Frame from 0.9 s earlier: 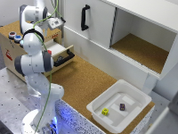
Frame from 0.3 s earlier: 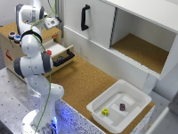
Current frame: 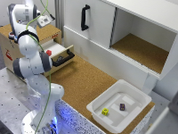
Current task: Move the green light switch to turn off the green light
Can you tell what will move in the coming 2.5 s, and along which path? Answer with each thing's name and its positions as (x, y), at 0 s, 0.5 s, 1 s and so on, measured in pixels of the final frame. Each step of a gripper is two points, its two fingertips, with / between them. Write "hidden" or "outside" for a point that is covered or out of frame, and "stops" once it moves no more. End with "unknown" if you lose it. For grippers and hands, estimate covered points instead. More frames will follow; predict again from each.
gripper: (36, 29)/(28, 34) (28, 28)/(20, 33) (26, 30)/(19, 35) (23, 33)/(21, 34) (22, 35)/(22, 35) (23, 37)/(23, 37)

